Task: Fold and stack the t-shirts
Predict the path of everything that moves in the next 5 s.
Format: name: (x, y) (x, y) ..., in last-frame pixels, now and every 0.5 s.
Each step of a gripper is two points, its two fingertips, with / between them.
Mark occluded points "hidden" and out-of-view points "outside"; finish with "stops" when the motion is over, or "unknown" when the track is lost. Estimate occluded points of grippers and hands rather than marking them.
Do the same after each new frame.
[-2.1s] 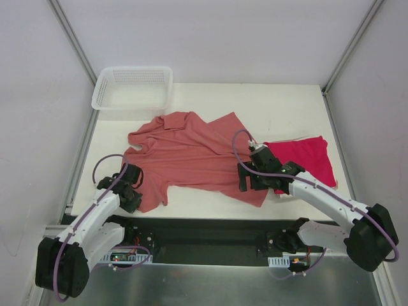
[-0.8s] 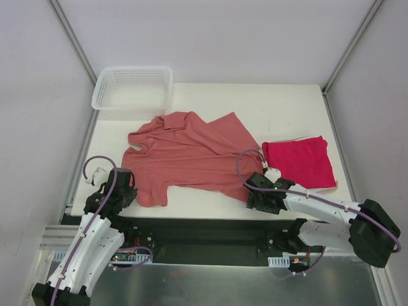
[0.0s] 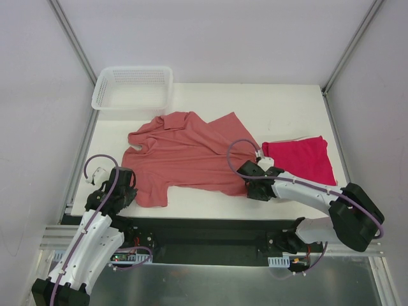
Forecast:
salmon pink t-shirt: (189, 157) (188, 157) (161, 171) (150, 188) (189, 179) (190, 179) (190, 181) (191, 187) (190, 189) stops
robot's left gripper: (130, 194)/(131, 194) (125, 178)/(125, 177) (54, 141)/(54, 141) outside (98, 69)/(98, 69) (127, 111)/(128, 110) (126, 126)/(127, 125) (126, 156)/(127, 156) (124, 169)/(125, 169) (120, 191)/(132, 176) (128, 179)/(143, 162)
robot's right gripper: (253, 195)/(259, 196) (258, 186)/(258, 186) (275, 136)/(275, 136) (326, 136)/(326, 136) (276, 102)/(276, 102) (253, 131)/(254, 131) (253, 131)/(253, 131) (257, 136)/(258, 136) (257, 137)/(258, 137) (255, 150)/(270, 150) (236, 143)/(257, 141)

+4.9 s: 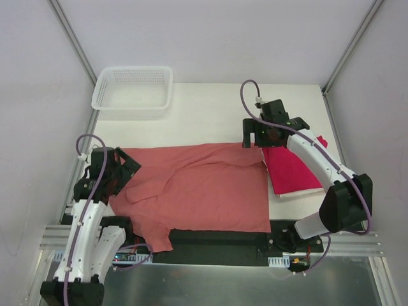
salmon pink t-shirt: (190, 190) (190, 190) (185, 181) (183, 168) (182, 162) stops
robot's left gripper: (124, 183)/(139, 165) (134, 171)/(150, 156) (129, 163)/(144, 149) (129, 149)/(144, 135) (132, 139)/(147, 126) (130, 149)/(146, 134) (154, 207)/(172, 192) (141, 218)/(155, 200) (138, 210)/(144, 202) (140, 202)/(141, 202) (139, 200)/(139, 199)
robot's right gripper: (243, 146)/(264, 145) (223, 153)/(243, 150) (220, 150)/(238, 149) (219, 133)/(237, 134) (226, 128)/(244, 128) (232, 137)/(251, 134) (242, 157)/(264, 154) (241, 158)/(262, 155) (240, 160)/(261, 158) (242, 182)/(263, 179) (243, 202)/(261, 197)

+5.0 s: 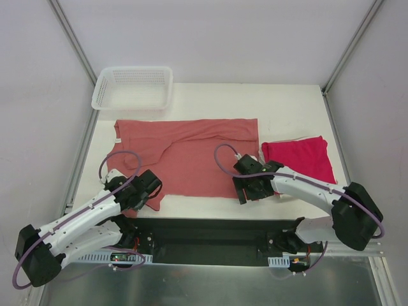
salmon pink t-shirt: (181, 162) (181, 161) (181, 160) (183, 156) (185, 149) (186, 146) (186, 145) (186, 145) (186, 149) (185, 168) (185, 169)
robot's left gripper: (139, 199)/(139, 199) (139, 196)/(139, 196) (140, 192)/(140, 191) (140, 173)/(141, 172) (144, 144)/(144, 143) (148, 130)/(151, 130) (141, 131)/(161, 125) (135, 159)/(153, 146) (141, 161)/(154, 145) (136, 188)/(148, 170) (137, 173)/(149, 158)
robot's right gripper: (243, 202)/(260, 197) (250, 201)/(258, 198) (254, 198)/(254, 198) (250, 184)/(250, 184) (251, 162)/(251, 162) (252, 155)/(252, 155) (241, 153)/(262, 149) (220, 162)/(239, 157) (219, 164)/(237, 160) (221, 188)/(239, 182) (201, 174)/(220, 163)

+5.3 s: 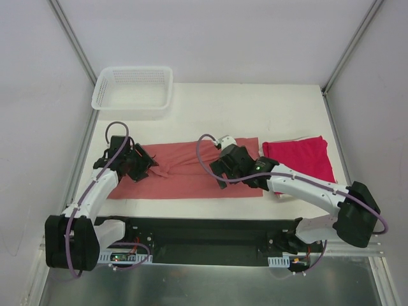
salmon pink t-shirt: (185, 170) (185, 170) (185, 170) (185, 170) (185, 170) (185, 170) (185, 170) (185, 170) (194, 171) (211, 173) (224, 168)
robot's left gripper: (148, 173)/(157, 164) (154, 164)/(155, 163) (162, 159)/(177, 149) (149, 157)/(168, 145) (144, 174)/(163, 163) (136, 166)/(153, 153) (131, 151)/(147, 137) (140, 175)/(156, 160) (153, 165)/(170, 152) (188, 151)/(207, 145) (214, 127)/(231, 122)
robot's right gripper: (220, 179)/(240, 168) (237, 171)/(259, 162) (243, 173)/(265, 164) (243, 173)/(264, 164) (243, 175)/(264, 165) (243, 175)/(264, 165) (243, 176)/(264, 166) (225, 151)/(246, 147) (223, 163)/(243, 162) (222, 204)/(241, 199) (218, 215)/(236, 209)

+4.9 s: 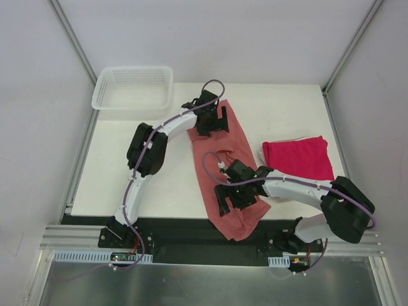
salmon pink t-shirt: (227, 171) (214, 159) (210, 151) stops
robot's left gripper: (210, 135)/(228, 131) (206, 114)/(221, 107) (200, 108)/(214, 98) (191, 107)/(210, 99) (158, 189)/(177, 181) (157, 195)/(176, 184) (157, 195)/(176, 184) (158, 195)/(176, 184) (158, 196)/(176, 186) (164, 202)/(181, 191) (180, 207)/(184, 205)
robot's right gripper: (221, 215)/(239, 209) (205, 206)/(223, 201) (211, 195)/(231, 189) (221, 190)/(241, 184) (213, 203)/(230, 195) (215, 204)/(219, 201) (219, 203)/(219, 203) (214, 197)/(214, 197) (205, 204)/(205, 204) (200, 199)/(220, 189) (229, 206)/(248, 203)

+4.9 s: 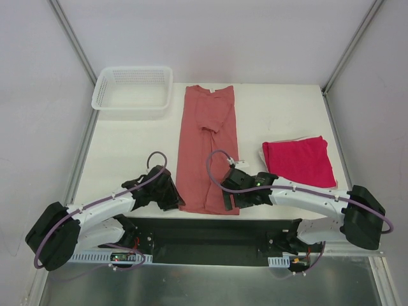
salmon pink t-shirt: (208, 152) (208, 152) (207, 157) (207, 151) (208, 136) (208, 133) stops
robot's left gripper: (179, 206)/(183, 203) (182, 207)/(183, 207) (183, 212)/(183, 211) (185, 197)/(186, 196) (186, 150)/(187, 150) (190, 133)/(191, 132) (178, 139)/(195, 130) (169, 154)/(187, 145) (165, 173)/(183, 164) stops
robot's right gripper: (228, 206)/(249, 201) (231, 208)/(243, 207) (235, 215)/(235, 215) (232, 200)/(232, 200) (234, 158)/(234, 158) (234, 141)/(234, 141) (226, 140)/(242, 140) (220, 152)/(239, 148) (211, 156)/(229, 151) (217, 125)/(235, 119) (237, 139)/(259, 136)

